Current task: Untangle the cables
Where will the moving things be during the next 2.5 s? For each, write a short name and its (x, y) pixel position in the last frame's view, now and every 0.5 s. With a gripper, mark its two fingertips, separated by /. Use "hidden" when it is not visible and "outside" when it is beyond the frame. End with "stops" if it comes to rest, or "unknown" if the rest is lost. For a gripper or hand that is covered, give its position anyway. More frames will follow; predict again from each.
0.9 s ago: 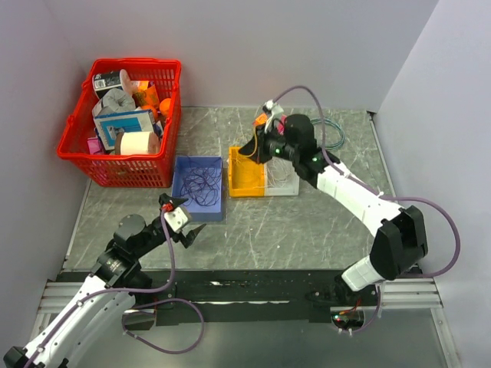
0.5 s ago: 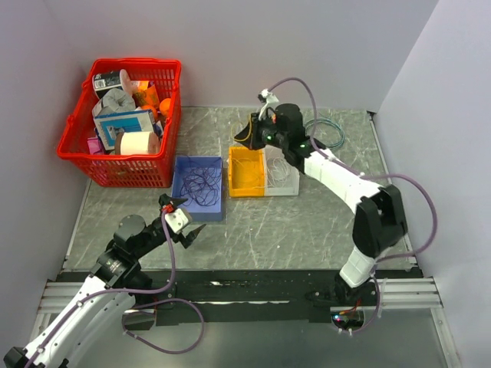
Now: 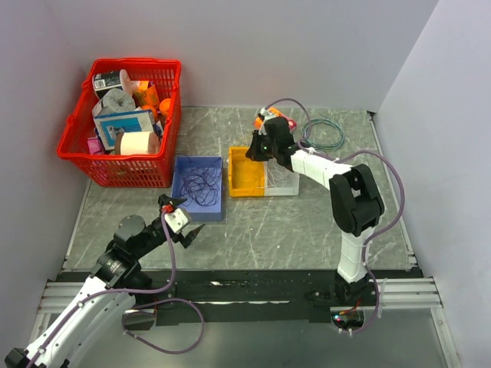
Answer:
robot's left gripper: (187, 200)/(204, 224) (187, 200)/(204, 224) (187, 200)/(204, 224) (187, 200)/(204, 223) (158, 184)/(184, 197) (126, 194)/(154, 193)
robot's right gripper: (247, 155)/(247, 155) (245, 162)/(245, 162) (242, 166)/(256, 161) (234, 154)/(252, 147) (291, 156)/(315, 153) (325, 194)/(349, 202)

